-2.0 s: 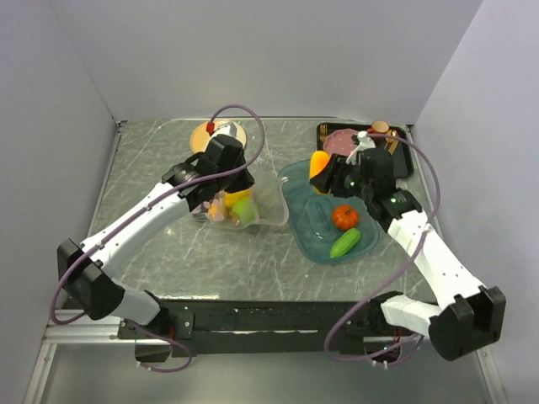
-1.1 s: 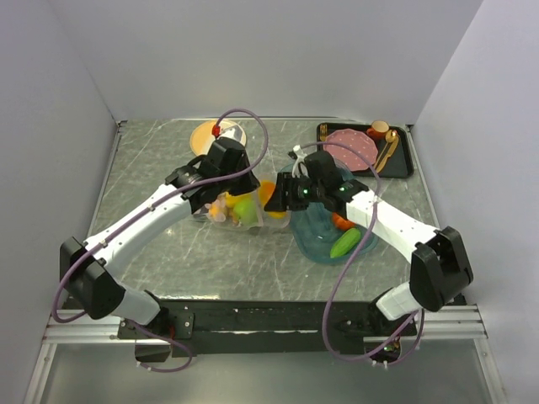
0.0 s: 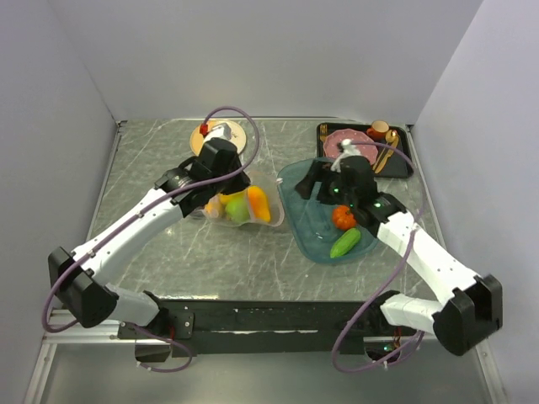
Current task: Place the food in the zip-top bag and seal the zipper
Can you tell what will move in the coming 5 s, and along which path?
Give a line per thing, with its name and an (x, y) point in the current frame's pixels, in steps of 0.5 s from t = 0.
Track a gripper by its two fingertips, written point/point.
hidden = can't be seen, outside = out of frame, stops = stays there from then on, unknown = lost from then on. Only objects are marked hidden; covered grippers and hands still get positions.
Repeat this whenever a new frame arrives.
small orange pumpkin: (344, 217) (344, 217) (344, 217) (343, 213) (341, 208) (339, 204) (332, 204) (327, 205) (332, 204) stops
robot's left gripper: (249, 180)/(249, 180) (239, 173)/(239, 173) (244, 180)/(244, 180) stops
robot's right gripper: (297, 187)/(318, 191) (324, 201)/(348, 209) (332, 204)/(356, 214) (328, 210)/(350, 219) (324, 208)/(345, 216) (330, 202)/(351, 210) (322, 201)/(341, 206) (313, 200)/(336, 205) (323, 196)/(343, 205) (326, 199)/(345, 211) (326, 196)/(346, 207)

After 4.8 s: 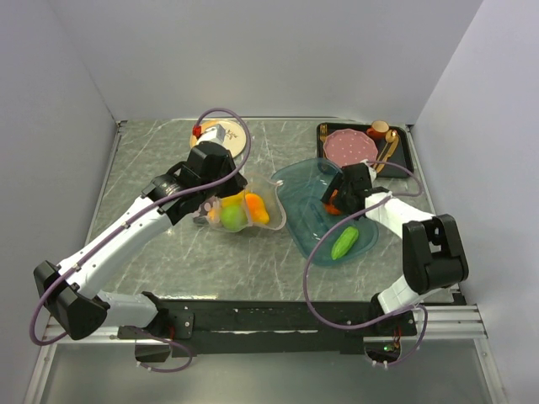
small orange pumpkin: (335, 202) (333, 201) (326, 200) (319, 199) (320, 194) (319, 190) (320, 192) (312, 185) (294, 192) (278, 203) (269, 204)
robot's right gripper: (325, 201)/(345, 212) (326, 195)/(345, 204) (320, 198)/(338, 204) (312, 205)/(331, 210) (311, 194)/(332, 202) (307, 191)/(328, 198) (308, 191)/(329, 197) (305, 182)/(326, 188) (282, 194)/(303, 195) (266, 213)/(288, 213) (254, 203)/(277, 203)

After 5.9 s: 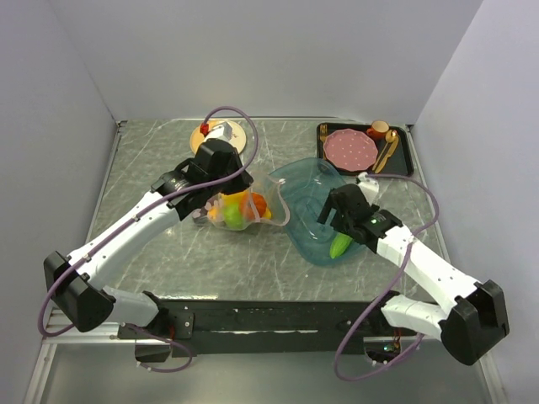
green cucumber: (342, 242) (338, 242) (332, 242) (322, 244) (316, 247) (316, 246) (314, 240) (311, 224) (311, 213) (313, 215) (308, 209)
robot's right gripper: (325, 216)/(352, 227) (330, 229)/(356, 241) (326, 231)/(341, 236) (311, 208)/(330, 212) (308, 224)/(330, 224) (309, 243)/(330, 242) (309, 244)/(322, 244) (308, 215)/(321, 216) (305, 213)/(320, 215) (305, 214)/(318, 216) (306, 201)/(318, 204)

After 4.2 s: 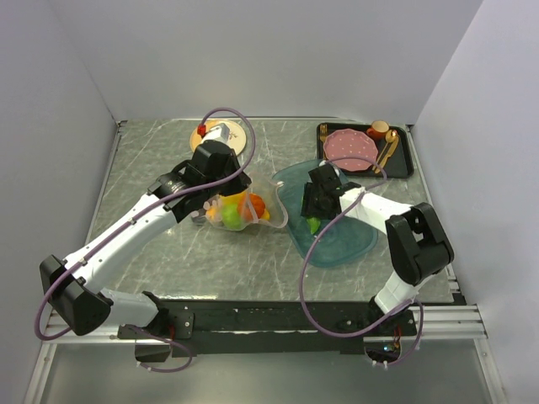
orange-yellow mango: (255, 208) (254, 210) (254, 210) (254, 210) (253, 210) (253, 210) (252, 206) (241, 203) stops
small orange pumpkin: (251, 207) (250, 209) (250, 209) (250, 209) (249, 209) (249, 211) (249, 210) (245, 214) stops
green cucumber: (312, 214) (313, 215) (302, 203) (283, 216) (274, 219) (267, 203) (265, 197) (256, 193) (255, 198) (262, 207) (262, 205)
yellow fruit: (232, 198) (231, 199) (231, 199) (231, 199) (231, 199) (230, 199) (228, 198) (223, 197) stops
robot's right gripper: (304, 214)/(320, 217) (307, 215)/(320, 217) (296, 206)/(308, 207) (276, 222)/(286, 219) (270, 223)/(281, 219) (262, 208)/(274, 205) (259, 196)/(271, 196) (240, 192)/(254, 195) (244, 194)/(264, 196) (274, 195)/(290, 196) (270, 199)/(284, 200)

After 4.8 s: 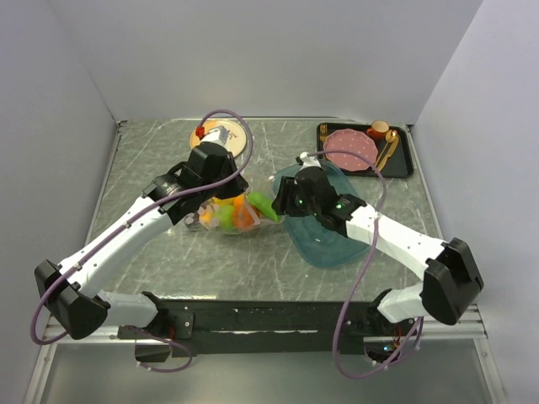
orange-yellow mango: (240, 205) (242, 201) (245, 199) (247, 197) (251, 202) (252, 203) (252, 203) (253, 204) (253, 201) (248, 206) (247, 208)
small orange pumpkin: (245, 216) (246, 219) (250, 221) (255, 221) (254, 228) (254, 229) (254, 229) (255, 229) (261, 230) (258, 238) (257, 240)
green cucumber: (263, 206) (260, 204) (261, 201) (264, 199) (265, 209) (265, 210) (265, 210) (265, 209) (267, 207) (263, 218) (263, 221)
clear zip-top bag: (237, 206) (239, 207) (242, 207) (245, 207) (246, 212) (246, 213) (246, 213) (247, 213) (249, 212) (243, 219) (241, 220)
green pear: (227, 217) (228, 219) (232, 219) (237, 217) (237, 221) (239, 222) (239, 222) (241, 222) (244, 222) (239, 228) (237, 229)
yellow fruit: (221, 198) (223, 198) (226, 198) (230, 195) (230, 195) (231, 195) (232, 196) (234, 196) (232, 195) (222, 199) (219, 198)
small orange fruit: (207, 215) (210, 216) (214, 216) (219, 215) (221, 217) (221, 217) (221, 217) (223, 218) (225, 218) (218, 225) (215, 226)
dark purple grapes: (195, 215) (197, 215) (202, 214) (206, 212) (208, 214) (208, 214) (209, 214) (211, 214) (212, 215) (204, 218) (201, 219)
robot's left gripper: (247, 184)/(247, 184) (246, 184)/(246, 184) (256, 206)/(260, 206) (239, 203)/(265, 199) (231, 168)/(254, 165) (257, 156)/(272, 157) (265, 162)/(271, 166) (270, 180)/(271, 182) (271, 183)/(271, 183) (259, 194)/(259, 194) (261, 188)/(263, 188)
robot's right gripper: (273, 205)/(287, 205) (278, 196)/(278, 196) (276, 186)/(276, 186) (276, 188)/(276, 188) (278, 198)/(278, 198) (277, 199)/(277, 199) (279, 199)/(279, 199) (278, 195)/(278, 195) (279, 196)/(279, 196) (278, 202)/(278, 202) (277, 202)/(277, 202)

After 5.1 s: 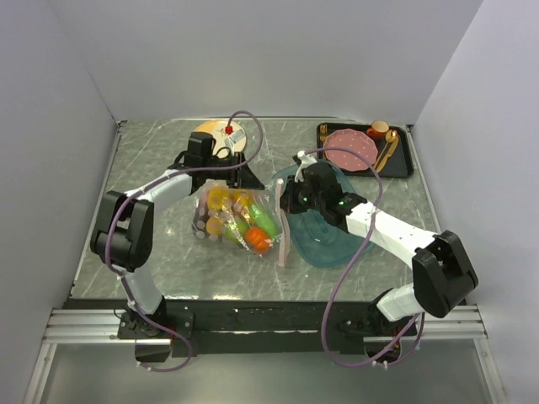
robot's left gripper: (263, 188)/(265, 188) (266, 182)/(268, 183) (269, 179)/(272, 180) (274, 186)/(276, 188) (274, 198)/(274, 198) (272, 186)/(272, 186) (274, 188)/(274, 188) (273, 191)/(273, 191) (273, 190)/(273, 190) (273, 190)/(273, 190) (275, 178)/(276, 179)
robot's right gripper: (277, 203)/(277, 203) (278, 203)/(278, 203) (279, 204)/(279, 204) (279, 204)/(279, 204) (280, 203)/(280, 203) (290, 192)/(304, 192) (282, 178)/(294, 178) (282, 180)/(289, 180) (281, 179)/(284, 179) stops

